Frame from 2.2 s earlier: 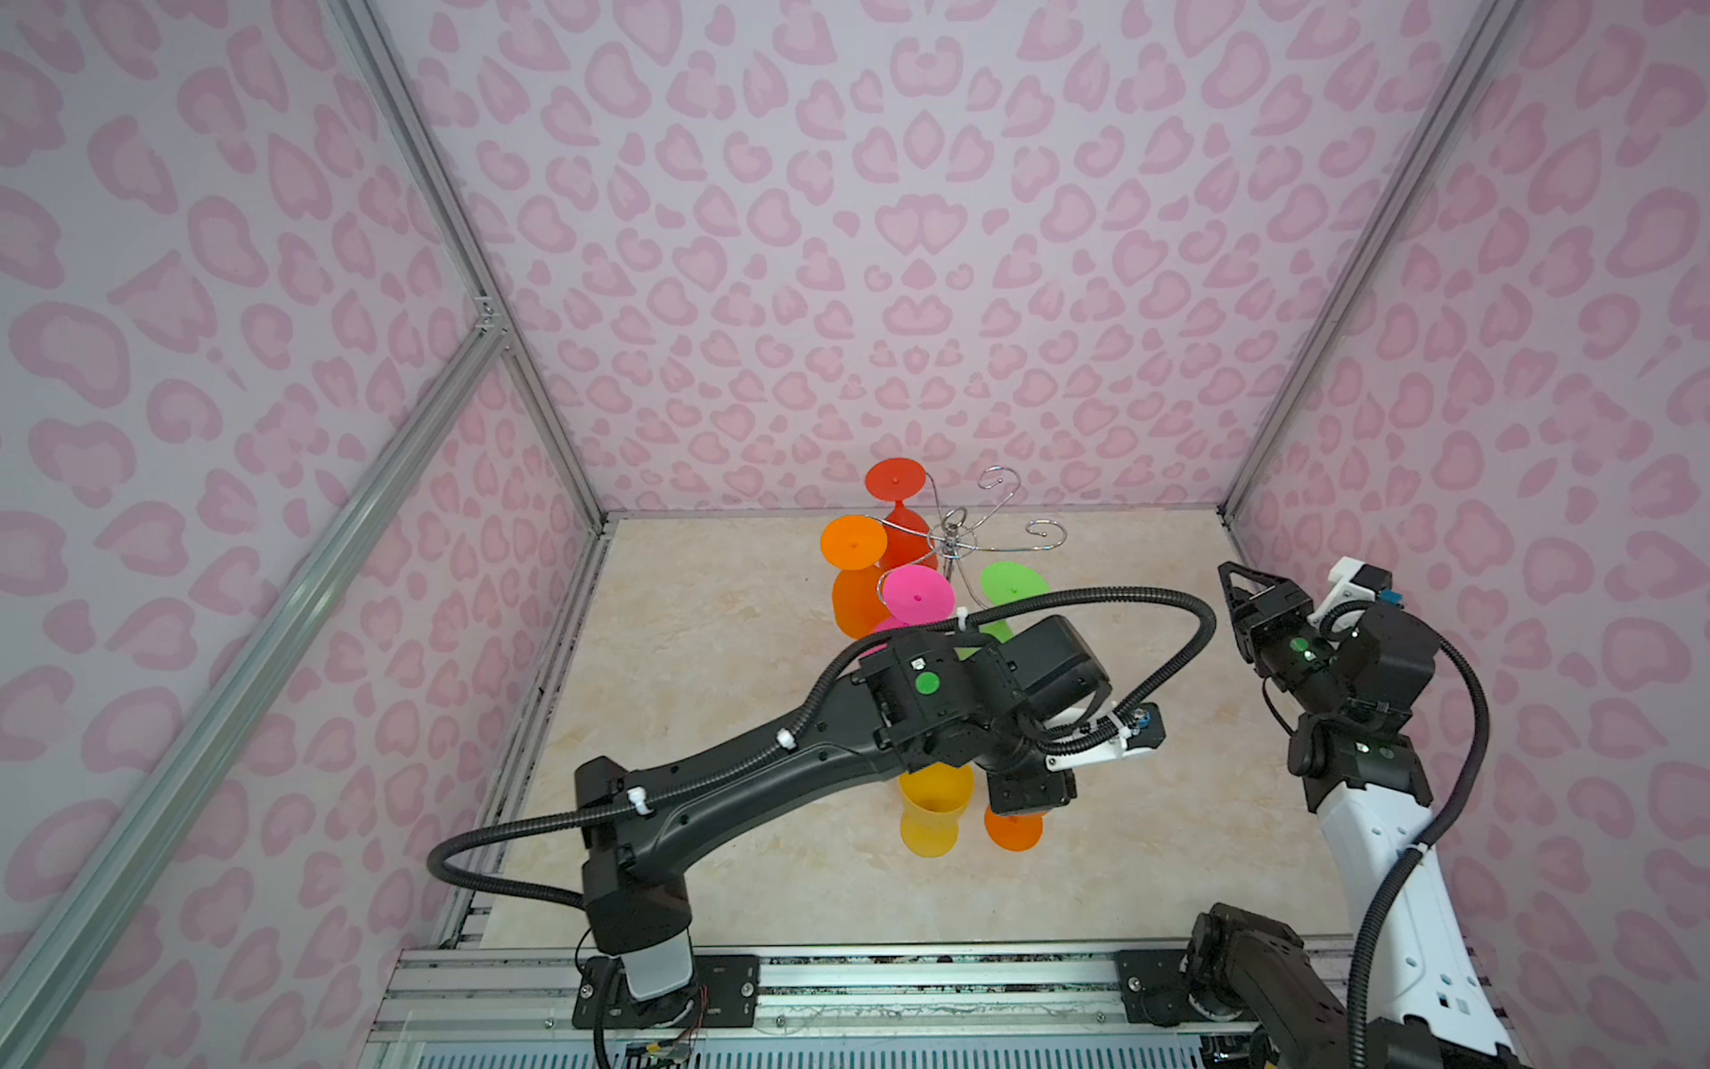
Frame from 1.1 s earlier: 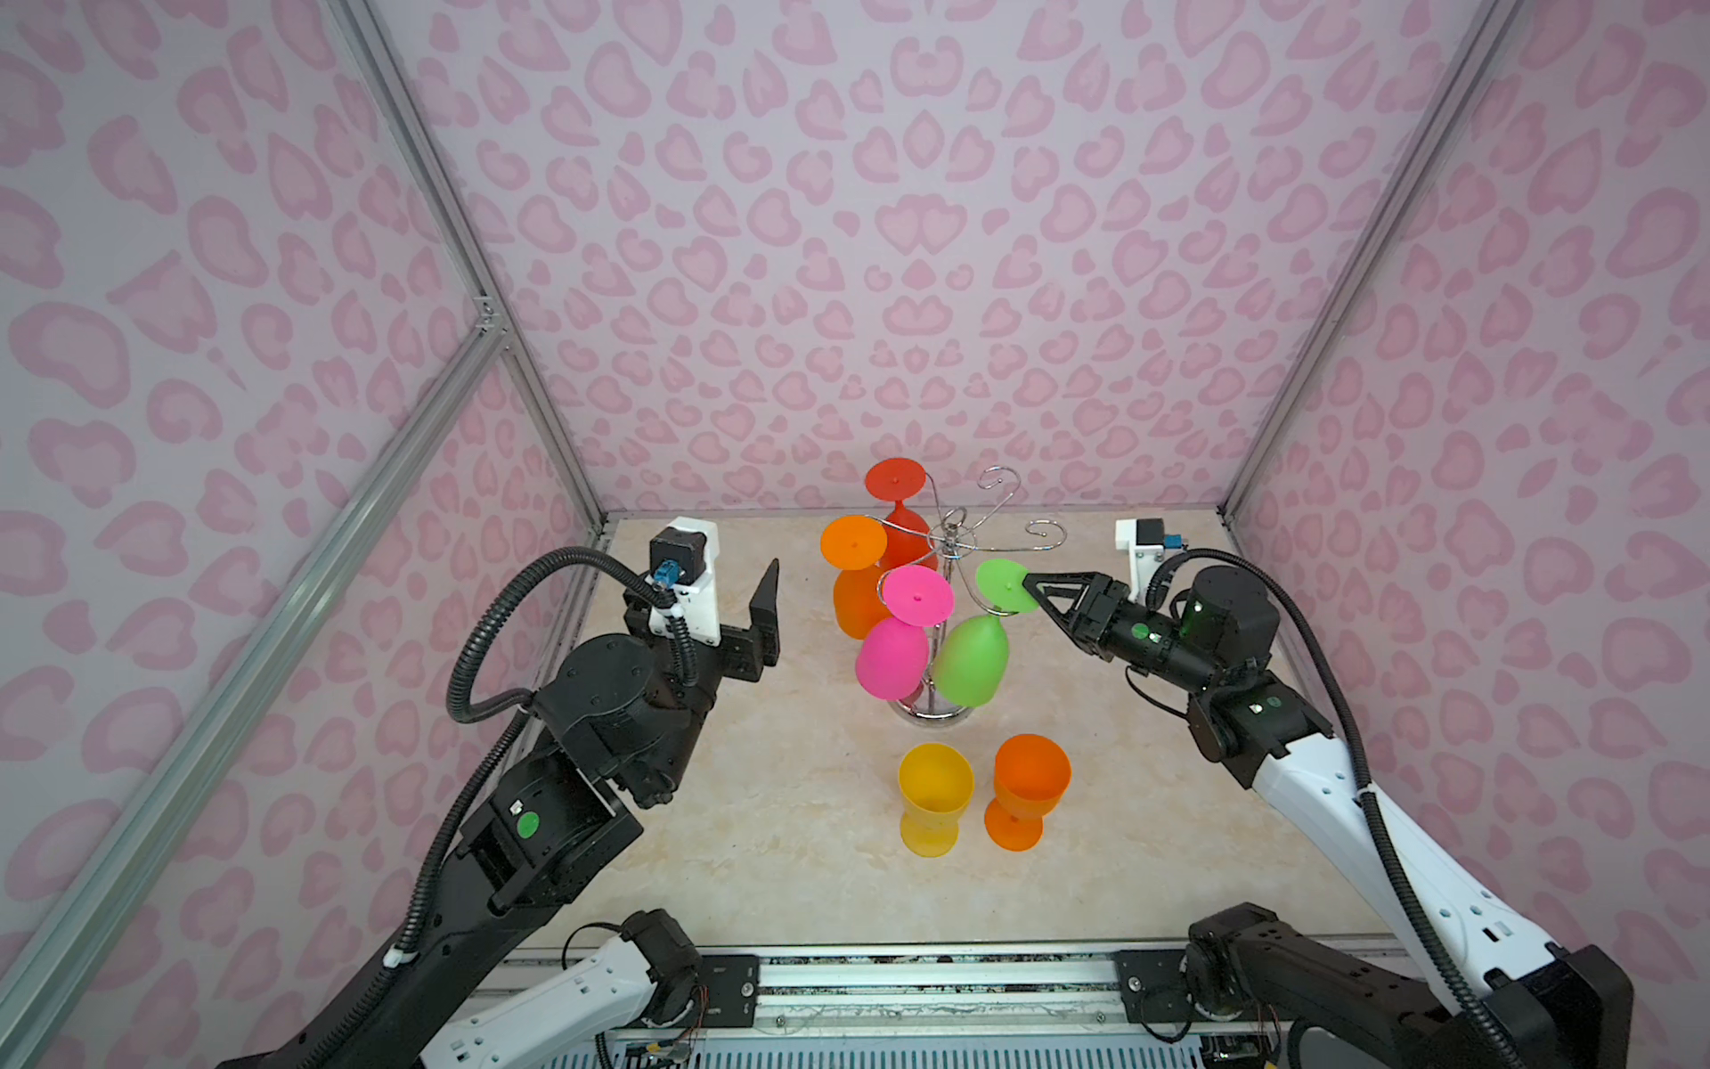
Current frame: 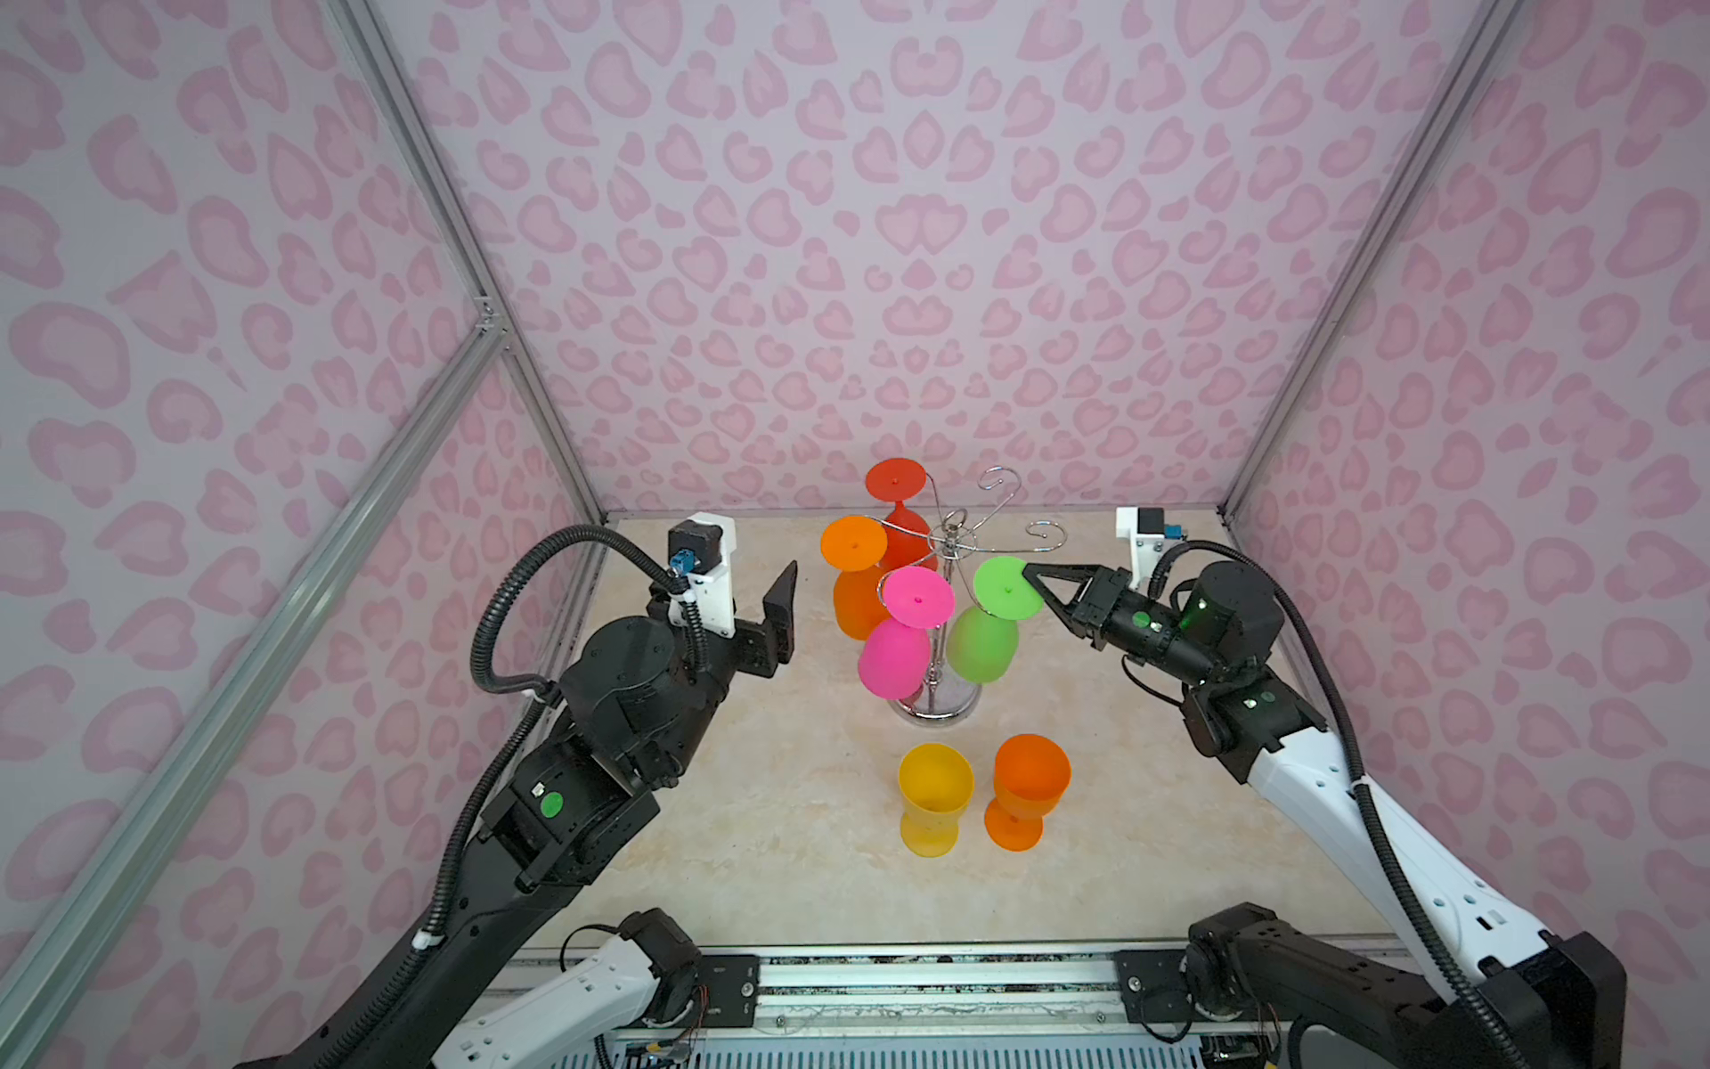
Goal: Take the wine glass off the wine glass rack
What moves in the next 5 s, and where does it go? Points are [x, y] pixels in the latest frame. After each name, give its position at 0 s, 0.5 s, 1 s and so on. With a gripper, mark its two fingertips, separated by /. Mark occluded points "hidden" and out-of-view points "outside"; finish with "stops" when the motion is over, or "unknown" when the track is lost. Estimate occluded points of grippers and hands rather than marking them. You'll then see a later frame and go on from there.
green wine glass: [991, 625] [997, 612] [1007, 609] [1010, 612] [997, 615] [988, 609] [988, 598] [1007, 588] [1077, 579] [1155, 541] [1170, 483]
robot's left gripper: [723, 550]/[793, 564] [726, 552]/[793, 566] [729, 552]/[796, 566] [733, 552]/[799, 566] [737, 552]/[802, 566] [736, 555]/[801, 570] [732, 559]/[796, 573] [733, 561]/[796, 575] [741, 562]/[803, 576] [806, 555]/[859, 576] [877, 544]/[907, 575]
robot's right gripper: [1024, 571]/[1025, 572] [1030, 563]/[1030, 564] [1047, 561]/[1047, 561] [1047, 565]/[1047, 566] [1032, 567]/[1032, 568] [1017, 559]/[1017, 560] [1012, 549]/[1012, 550] [1035, 539]/[1035, 539] [1102, 533]/[1102, 534] [1210, 513]/[1210, 513] [1265, 459]/[1264, 459]

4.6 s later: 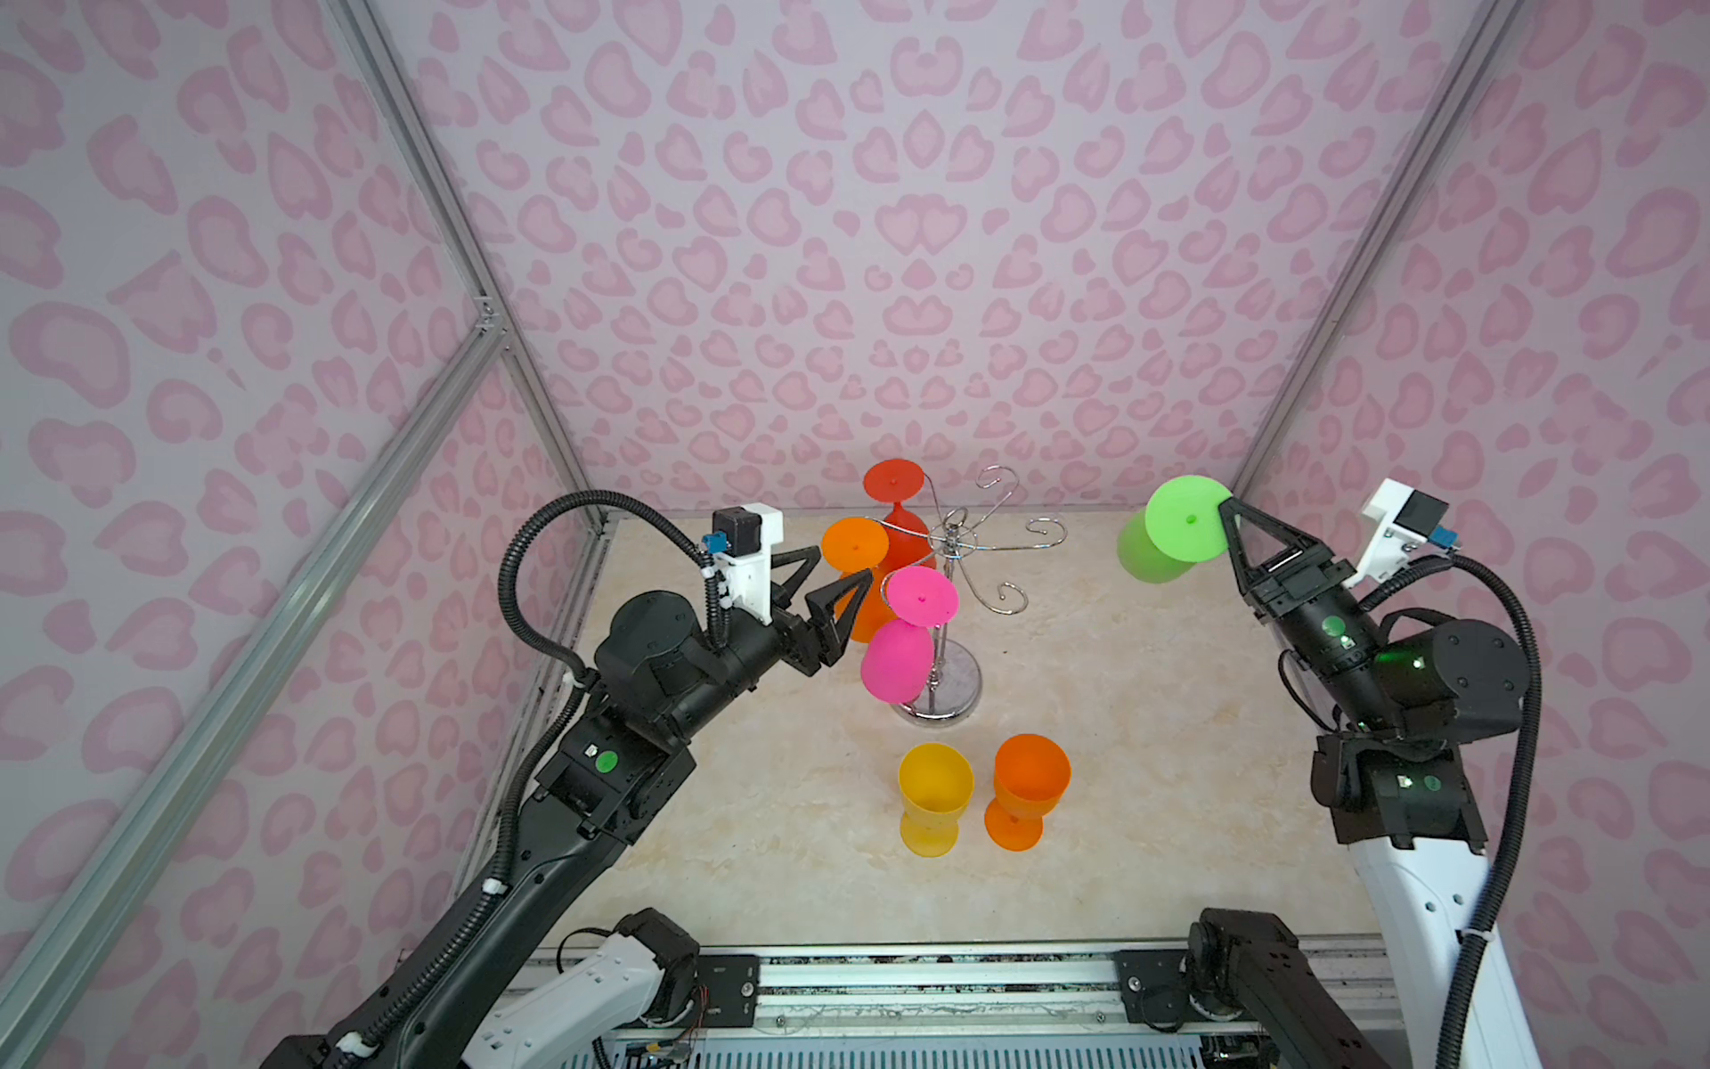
green wine glass: [1170, 532] [1170, 470] [1081, 478] [1018, 491] [991, 503] [981, 506] [970, 509] [942, 517] [852, 533] [719, 564] [724, 630]
robot's left gripper: [821, 552]/[869, 574] [891, 543]/[916, 575] [927, 538]/[934, 574] [920, 519]/[931, 553] [923, 509]/[930, 540] [924, 517]/[926, 532] [925, 536]/[924, 539] [902, 553]/[902, 556] [822, 584]/[824, 588] [694, 602]/[698, 603] [741, 644]/[745, 644]
robot's right gripper: [1226, 502]/[1226, 502] [1257, 458]/[1256, 458] [1185, 459]/[1183, 459] [1140, 476]/[1138, 476] [1107, 484]/[1105, 484] [1099, 482]/[1097, 482] [1097, 478]/[1076, 480] [1136, 476]/[1095, 480] [1186, 488]/[1149, 493] [1160, 494]/[1138, 504] [1138, 505]/[1126, 520]

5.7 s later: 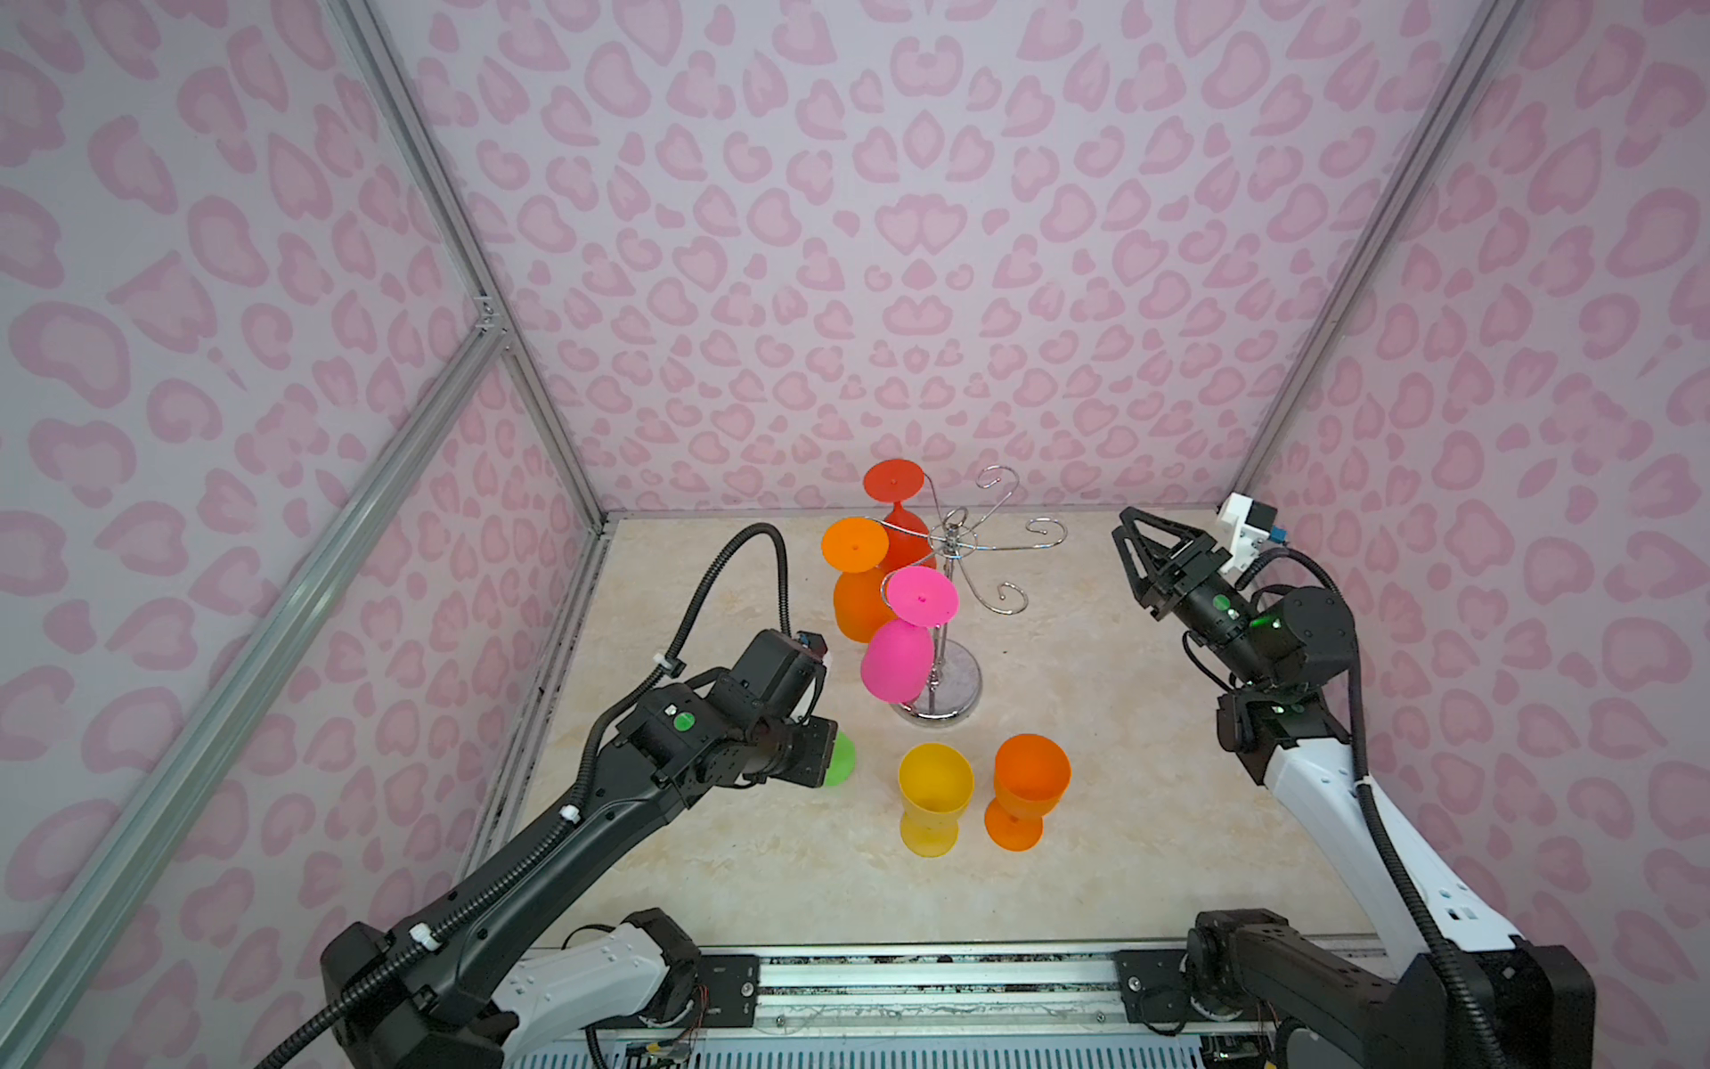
green wine glass: [802, 740] [819, 755] [831, 775] [831, 780] stops
robot's left gripper: [817, 746]/[820, 747] [832, 769]/[835, 770] [837, 788]/[840, 790] [842, 792]/[846, 793] [834, 787]/[858, 796] [828, 766]/[861, 779] [841, 694]/[876, 703] [879, 645]/[906, 642] [912, 633]/[934, 624] stops

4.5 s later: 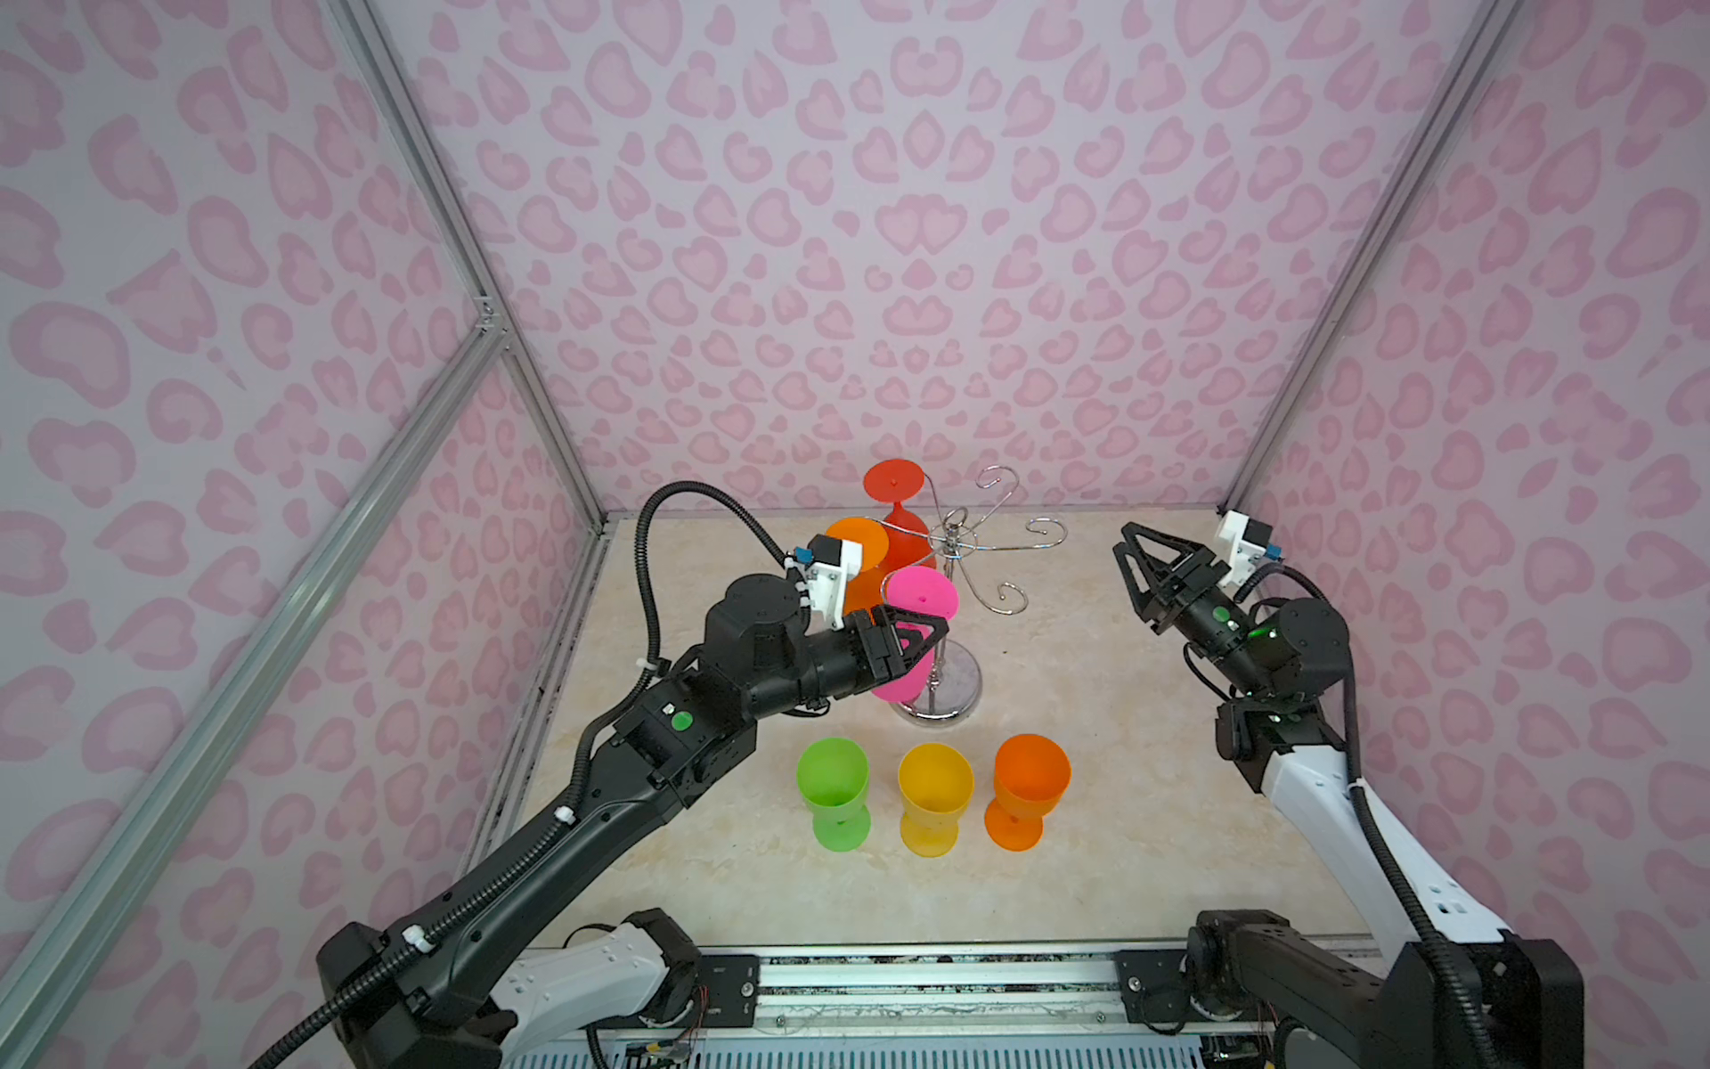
robot's left gripper: [922, 636]/[945, 625] [919, 626]/[939, 615] [914, 621]/[931, 610] [905, 618]/[917, 609] [902, 616]/[913, 605] [911, 621]/[922, 608] [915, 623]/[926, 610] [904, 618]/[914, 607] stops

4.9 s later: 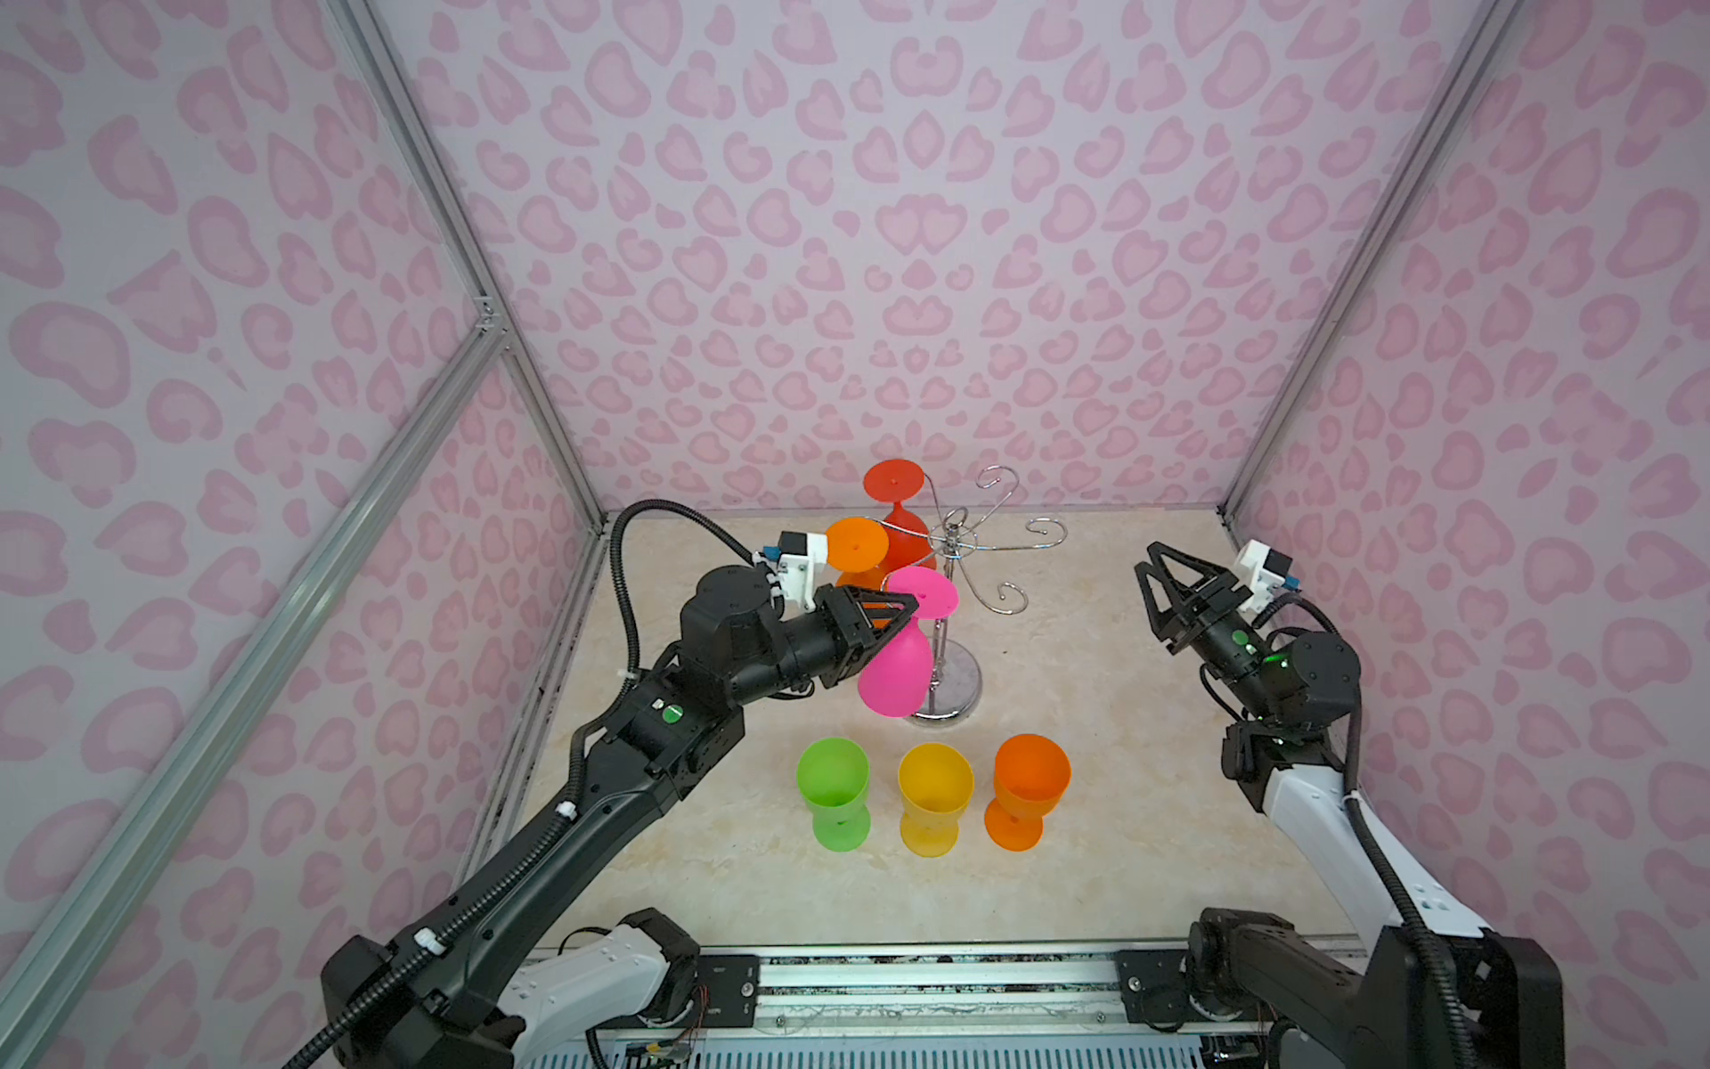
pink wine glass: [903, 649] [900, 652] [903, 649] [905, 632] [906, 616] [903, 616] [898, 617] [884, 620] [890, 615] [898, 610] [907, 605]
robot's left gripper: [907, 613]/[915, 601] [903, 608]/[909, 600] [907, 609]/[910, 605] [906, 612]/[907, 611] [902, 607]/[903, 606] [902, 606]/[903, 605] [890, 612]/[891, 611] [877, 615]/[877, 614] [886, 605]/[887, 604] [892, 602]/[893, 601] [906, 605]/[906, 604]

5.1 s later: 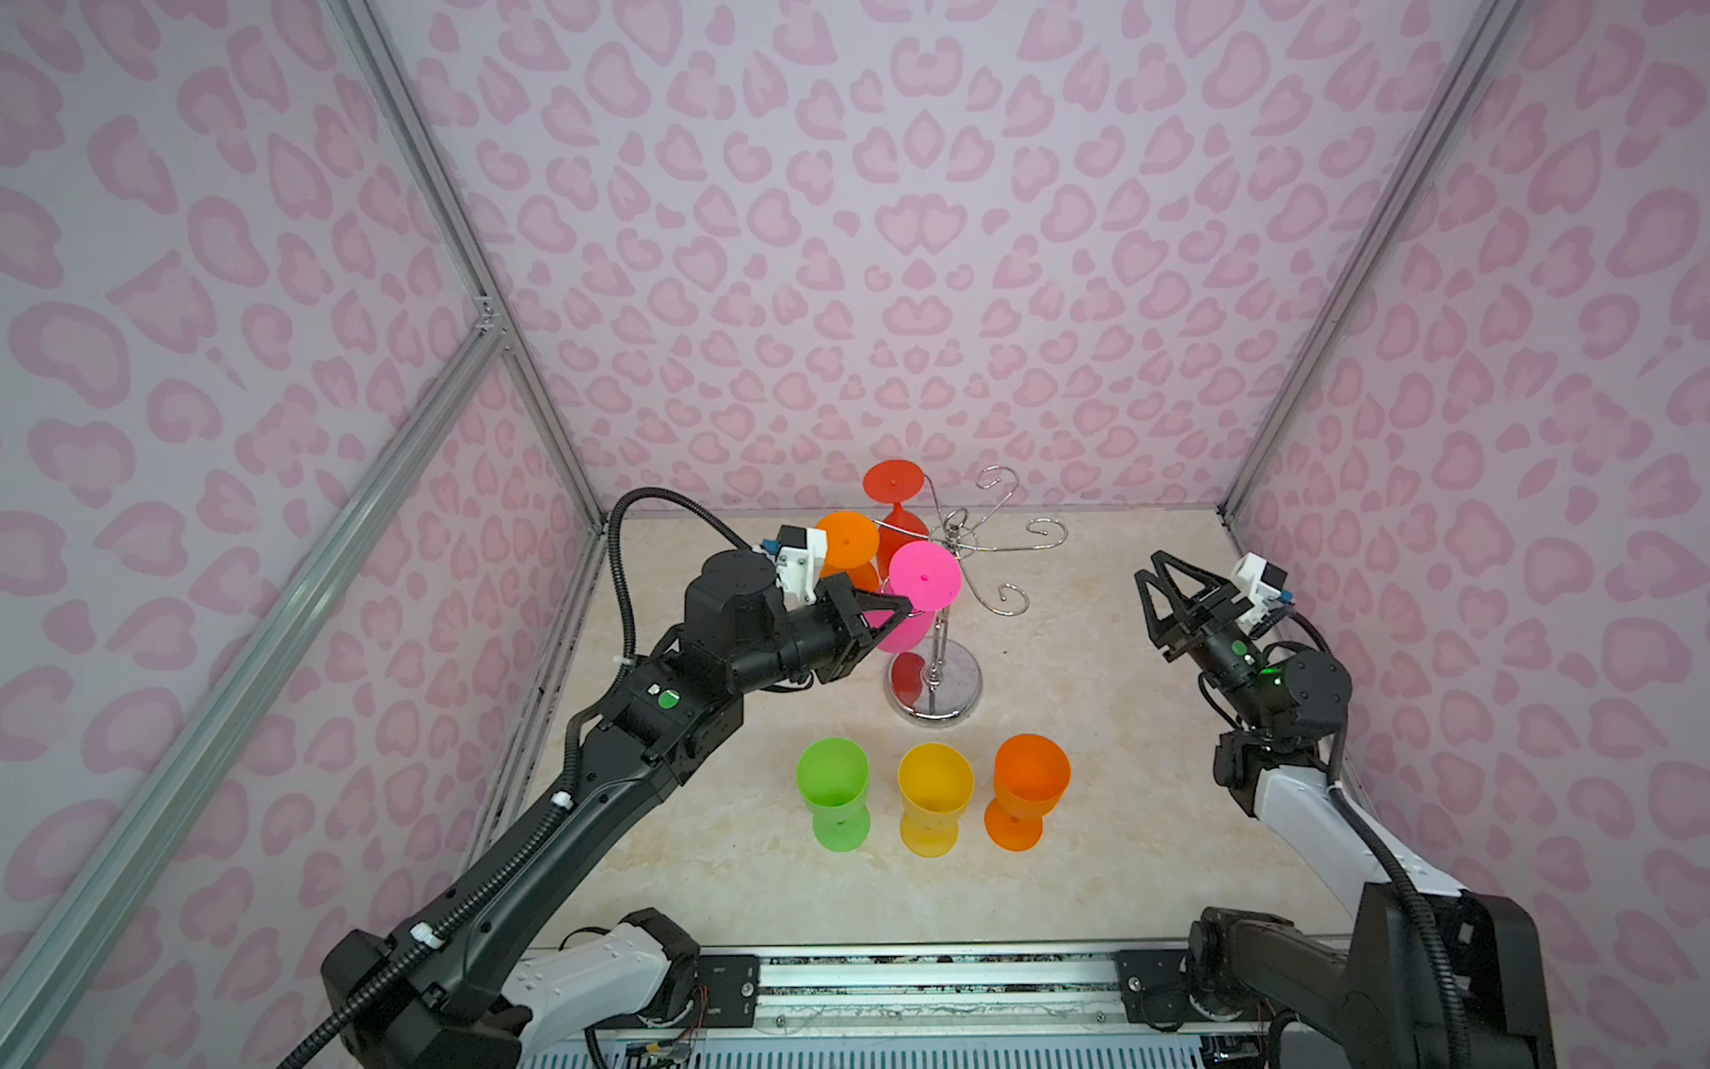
pink wine glass: [908, 604] [924, 615] [924, 631] [924, 641] [945, 645] [974, 634] [1001, 588] [1039, 549] [1068, 528] [1074, 521] [1071, 510]
robot's left gripper: [909, 606]/[910, 605] [922, 615]/[923, 614] [921, 637]/[922, 636] [919, 651]/[920, 649] [932, 666]/[933, 665] [958, 647]/[959, 646] [959, 609]/[959, 608] [1000, 572]/[1000, 572] [1018, 554]/[1019, 553] [1020, 540]/[1020, 540] [1017, 514]/[1016, 514]
robot's right gripper: [1157, 554]/[1141, 571] [1158, 554]/[1141, 571] [1159, 554]/[1142, 571] [1156, 575]/[1145, 591] [1133, 632]/[1130, 648] [1129, 632]/[1126, 650] [1122, 620]/[1116, 633] [1145, 581]/[1131, 582] [1138, 555]/[1115, 553] [1129, 557]/[1104, 549] [1130, 557]/[1120, 552]

